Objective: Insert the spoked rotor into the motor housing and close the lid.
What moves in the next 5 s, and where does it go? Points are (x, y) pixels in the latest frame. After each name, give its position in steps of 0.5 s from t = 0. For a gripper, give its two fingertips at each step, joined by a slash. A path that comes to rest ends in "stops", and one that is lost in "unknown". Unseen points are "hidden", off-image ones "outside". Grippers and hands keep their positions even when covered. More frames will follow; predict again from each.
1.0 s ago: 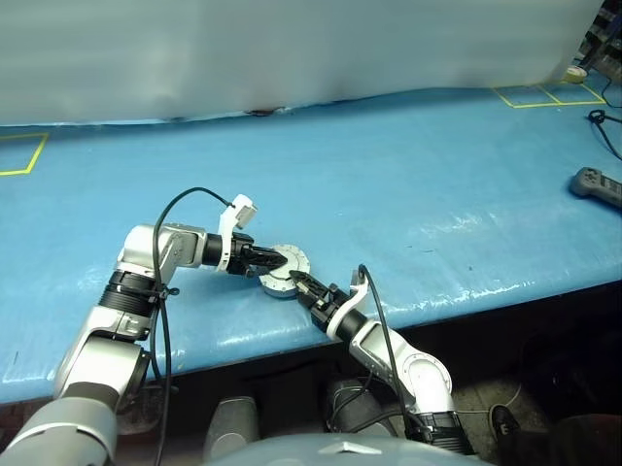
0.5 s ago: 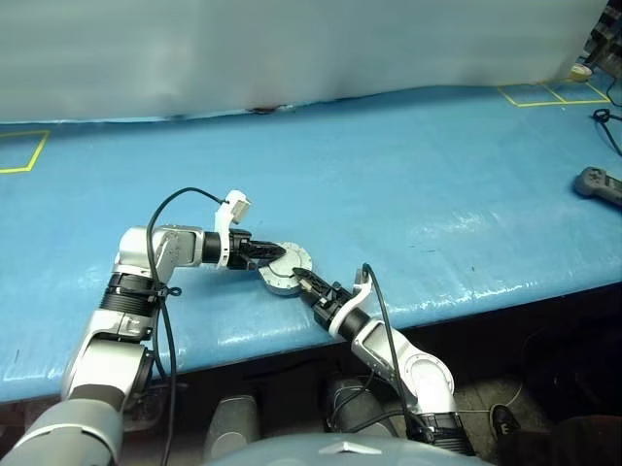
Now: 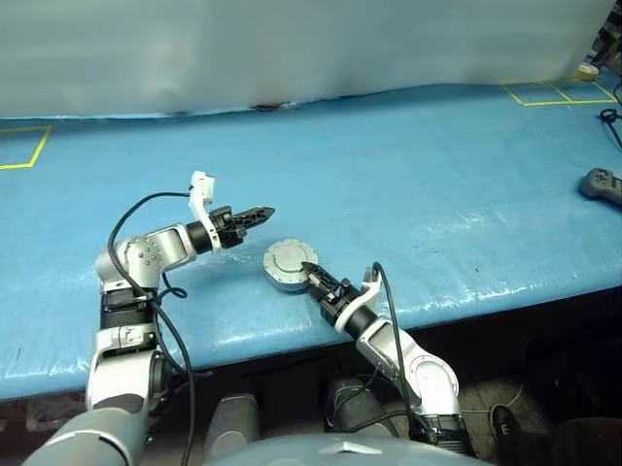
round silver motor housing: (291, 265) (295, 262) (302, 243) (306, 222) (281, 230) (261, 236) (256, 238) (242, 232) (228, 227) (218, 215) (224, 203)
left gripper: (275, 210)/(267, 218) (258, 207)/(252, 220) (252, 219)/(251, 236) (250, 232)/(255, 250) (263, 232)/(273, 256) (263, 229)/(272, 257) (257, 225)/(261, 249) (243, 219)/(246, 242) (229, 213)/(232, 234) (219, 202)/(221, 222) (224, 188)/(224, 208)
right gripper: (301, 262)/(301, 280) (308, 259)/(306, 277) (311, 244)/(308, 262) (313, 228)/(310, 246) (289, 234)/(290, 255) (273, 241)/(276, 261) (273, 246)/(278, 263) (271, 255)/(286, 262) (269, 264)/(293, 261) (275, 267)/(307, 253) (290, 263)/(325, 244)

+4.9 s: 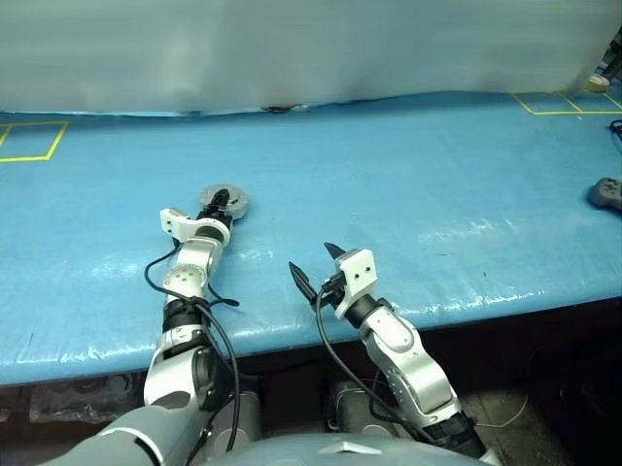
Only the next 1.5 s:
round silver motor housing: (224, 203) (221, 206) (220, 213) (216, 215)
left gripper: (224, 189)/(224, 207) (222, 190)/(222, 218) (225, 224)/(217, 248) (242, 250)/(213, 259)

